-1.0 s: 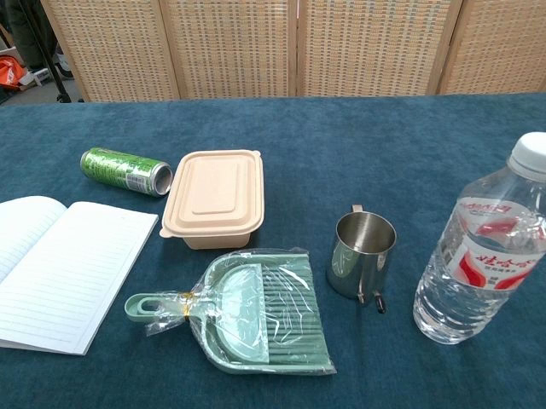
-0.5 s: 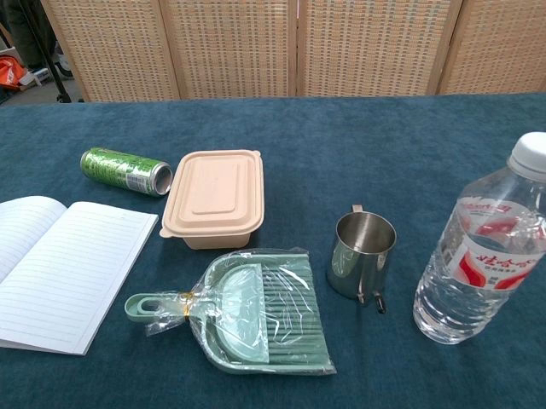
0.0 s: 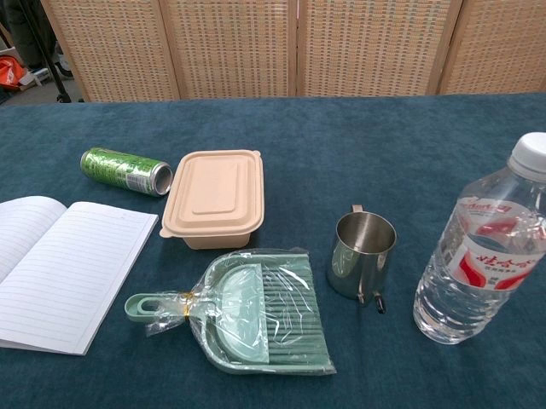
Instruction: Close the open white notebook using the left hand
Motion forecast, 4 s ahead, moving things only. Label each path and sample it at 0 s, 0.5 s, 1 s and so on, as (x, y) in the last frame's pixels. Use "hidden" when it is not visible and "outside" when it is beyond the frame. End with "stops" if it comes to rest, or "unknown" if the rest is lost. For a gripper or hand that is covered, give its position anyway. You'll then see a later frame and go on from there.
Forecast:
white lined notebook with yellow cover: (49, 268) (49, 268) (49, 268) (49, 268) (49, 268) (49, 268) (52, 263) (57, 239) (75, 258)

